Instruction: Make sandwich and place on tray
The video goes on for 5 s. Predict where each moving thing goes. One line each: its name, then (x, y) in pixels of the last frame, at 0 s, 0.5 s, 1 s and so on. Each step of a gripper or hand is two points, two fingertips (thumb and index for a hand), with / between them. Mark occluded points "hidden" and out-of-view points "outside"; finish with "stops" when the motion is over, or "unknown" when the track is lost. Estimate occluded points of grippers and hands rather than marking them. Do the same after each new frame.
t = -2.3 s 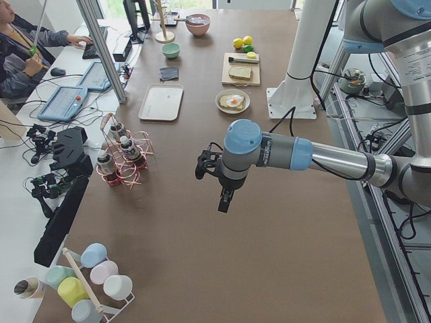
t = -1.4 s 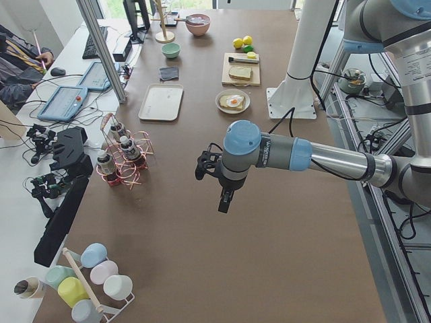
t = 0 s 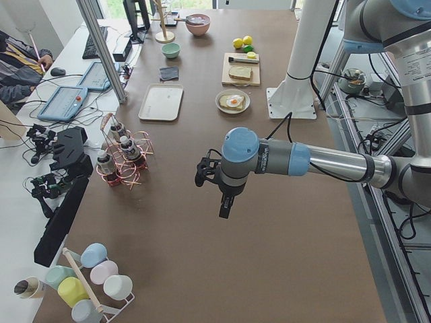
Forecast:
robot's left gripper: (224, 214)/(230, 191) (225, 213)/(231, 190) (229, 207)/(233, 183) (227, 209)/(228, 184) (222, 212)/(225, 188) (222, 211)/(226, 187) (219, 209)/(225, 185) (218, 208)/(224, 185) (218, 209)/(224, 185) (219, 210)/(225, 187) (223, 214)/(228, 191)
robot's right gripper: (228, 5)/(226, 0) (225, 9)/(223, 3) (218, 15)/(217, 9) (216, 29)/(216, 25) (221, 41)/(223, 38) (230, 48)/(233, 46) (233, 58)/(235, 55) (237, 67)/(237, 64) (238, 72)/(239, 69) (240, 71)/(240, 70) (237, 67)/(237, 67)

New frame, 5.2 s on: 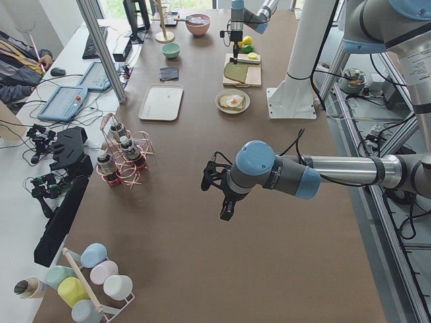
plain bread slice: (236, 72) (236, 85) (235, 94) (234, 98) stops
robot's left gripper: (222, 214)/(228, 191) (221, 214)/(227, 190) (220, 211)/(226, 188) (218, 208)/(224, 184) (208, 172)/(211, 151) (217, 134)/(217, 117) (229, 116)/(229, 103) (231, 114)/(231, 105) (231, 116)/(231, 109) (231, 116)/(231, 110) (232, 111)/(232, 111)
robot's right gripper: (235, 66)/(235, 66) (234, 76)/(235, 76) (234, 91)/(234, 91) (229, 90)/(229, 90) (224, 77)/(226, 77) (214, 61)/(218, 60) (210, 49)/(214, 49) stops

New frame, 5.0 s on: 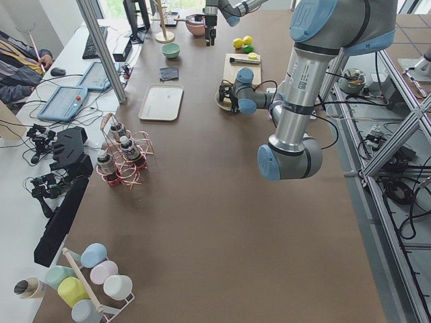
plain bread slice: (232, 97) (206, 96) (180, 96) (161, 96) stops
round white plate: (232, 100) (206, 99) (180, 99) (161, 99) stops
bread slice with fried egg: (232, 100) (206, 100) (180, 100) (161, 100) stops
robot's left gripper: (232, 111)/(232, 111) (220, 109)/(220, 108) (187, 105)/(187, 105) (161, 110)/(161, 109) (157, 114)/(158, 106) (157, 116)/(162, 103) (171, 118)/(178, 105) (173, 127)/(185, 115) (175, 162)/(189, 146) (176, 193)/(189, 173) (178, 205)/(190, 183)
robot's right gripper: (208, 47)/(213, 47) (210, 47)/(214, 46) (214, 44)/(218, 43) (215, 44)/(220, 43) (217, 44)/(222, 43) (213, 38)/(218, 37) (214, 24)/(216, 21) (215, 10)/(216, 5) (212, 3)/outside (206, 2)/outside (205, 4)/outside

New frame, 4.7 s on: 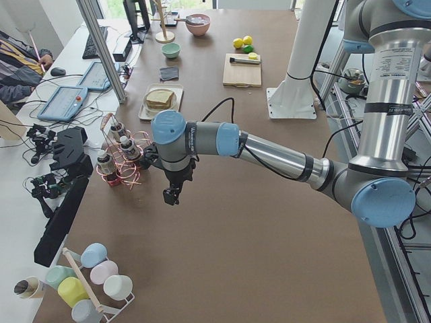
hand on the left: (33, 86)/(35, 88) (33, 86)/(35, 88) (33, 86)/(35, 88) (33, 86)/(35, 88) (33, 86)/(35, 88) (33, 86)/(35, 88) (33, 86)/(36, 87) (34, 84)/(37, 86) (35, 83)/(38, 85) (36, 77)/(39, 79) (37, 66)/(41, 69)
hand on the right: (39, 61)/(44, 69) (39, 61)/(44, 69) (39, 61)/(44, 69) (39, 61)/(44, 69) (39, 61)/(44, 69) (39, 61)/(44, 69) (39, 61)/(44, 69) (39, 61)/(44, 69) (39, 61)/(44, 69) (39, 54)/(44, 59) (41, 39)/(45, 40)
robot's left gripper: (177, 202)/(189, 181) (180, 205)/(191, 183) (184, 208)/(195, 186) (184, 205)/(193, 182) (186, 207)/(194, 184) (189, 209)/(197, 185) (190, 211)/(198, 188) (188, 218)/(196, 195) (193, 223)/(201, 200) stops

